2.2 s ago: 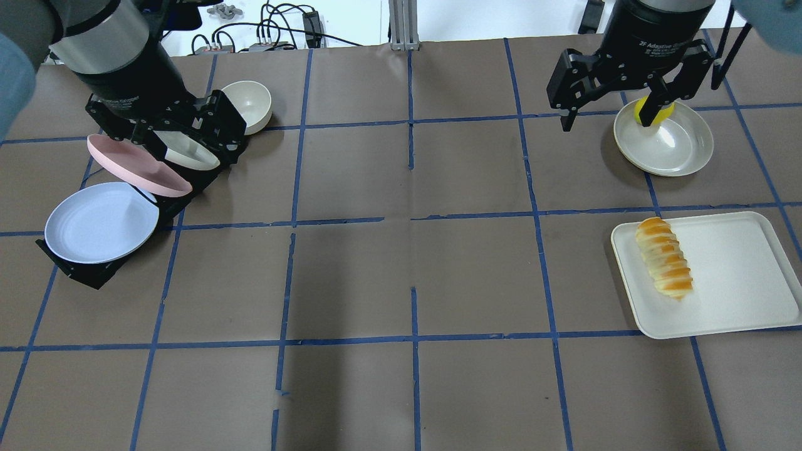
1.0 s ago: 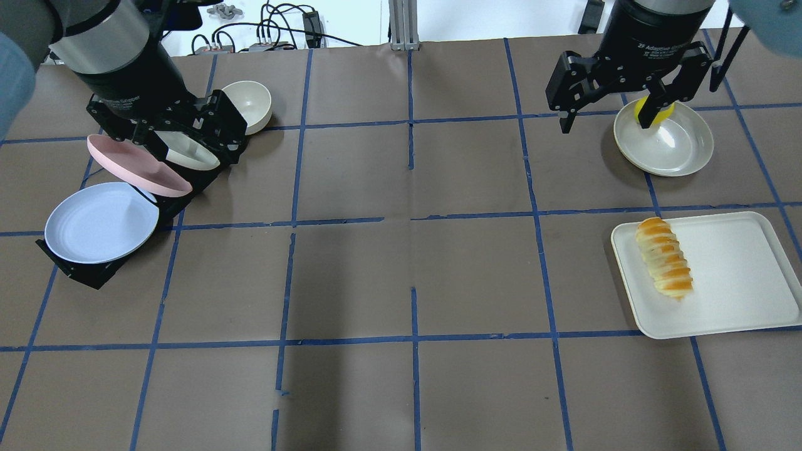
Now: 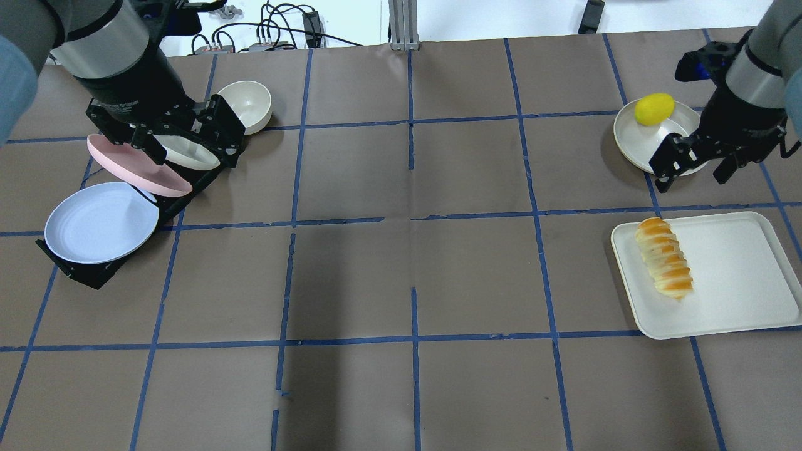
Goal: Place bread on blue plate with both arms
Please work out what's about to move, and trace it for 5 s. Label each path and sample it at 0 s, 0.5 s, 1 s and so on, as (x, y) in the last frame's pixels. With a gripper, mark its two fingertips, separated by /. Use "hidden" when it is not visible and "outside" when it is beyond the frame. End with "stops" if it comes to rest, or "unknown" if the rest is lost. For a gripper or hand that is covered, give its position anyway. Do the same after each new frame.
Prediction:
blue plate: (102, 222) (102, 222) (102, 222) (102, 222) (102, 222) (102, 222) (102, 222) (102, 222) (96, 222) (82, 221) (63, 227)
golden bread roll: (664, 257) (664, 257) (664, 257) (664, 257) (664, 260) (663, 262) (663, 267) (662, 272) (679, 251) (711, 207) (681, 165)
robot's left gripper: (166, 160)/(232, 162) (93, 165)/(156, 165) outside/(48, 184) outside/(20, 196) (2, 202)/(40, 207) (31, 202)/(64, 206) (50, 207)/(80, 210) (61, 215)/(79, 217) (64, 214)/(68, 215) (43, 204)/(45, 205) (19, 207)/(22, 207)
robot's right gripper: (660, 187)/(715, 179) (667, 225)/(716, 219) (650, 230)/(693, 226) (641, 233)/(680, 230) (634, 247)/(673, 244) (637, 251)/(674, 247) (640, 256)/(671, 253) (645, 265)/(664, 264) (665, 247)/(670, 246) (698, 197)/(704, 196) (666, 149)/(674, 148)

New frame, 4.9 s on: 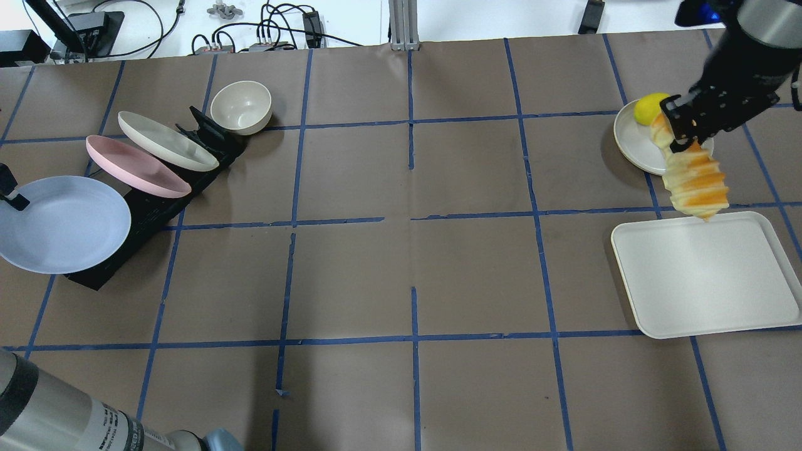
blue plate: (63, 224) (64, 247) (122, 258) (236, 223) (332, 197) (391, 195) (399, 202) stops
golden bread roll: (690, 167) (601, 154) (584, 156) (586, 161) (586, 163) (589, 165) (591, 166) (555, 162) (454, 176) (403, 196) (400, 202)
robot's left gripper: (22, 206)/(24, 206) (18, 224)/(20, 224) (76, 239)/(79, 239) (190, 209)/(193, 209) (287, 188)/(290, 187) (348, 188)/(351, 187) (347, 186)/(365, 184) (275, 165)/(319, 158) (190, 153)/(246, 150) (172, 149)/(232, 149) (188, 153)/(249, 156)
robot's right gripper: (675, 153)/(683, 152) (584, 135)/(593, 134) (570, 142)/(579, 141) (572, 146)/(580, 145) (572, 148)/(580, 147) (573, 151)/(582, 150) (576, 152)/(584, 151) (546, 146)/(554, 145) (436, 158)/(443, 157) (397, 180)/(403, 180) (397, 184)/(402, 184)

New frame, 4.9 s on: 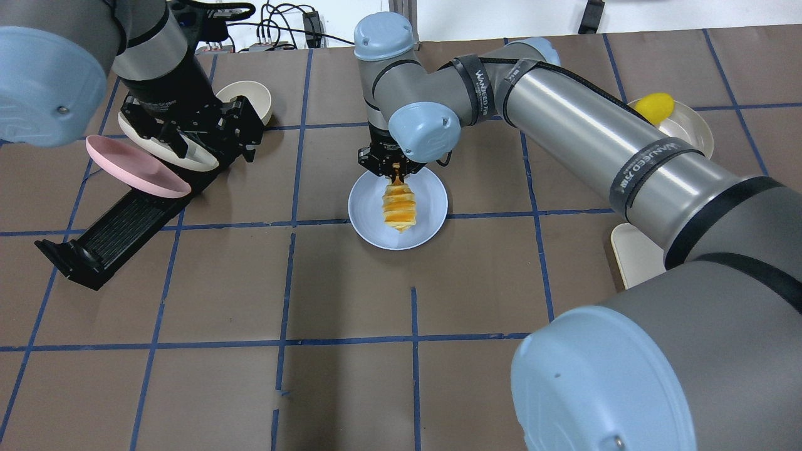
robot's right gripper: (396, 184)/(402, 184) (395, 185)/(401, 185) (378, 184)/(416, 182) (377, 165)/(422, 163) (403, 94)/(454, 90) (468, 16)/(526, 14) (511, 16)/(575, 14) (528, 68)/(590, 63) (538, 150)/(606, 145) (542, 168)/(612, 163) (543, 171)/(613, 167)

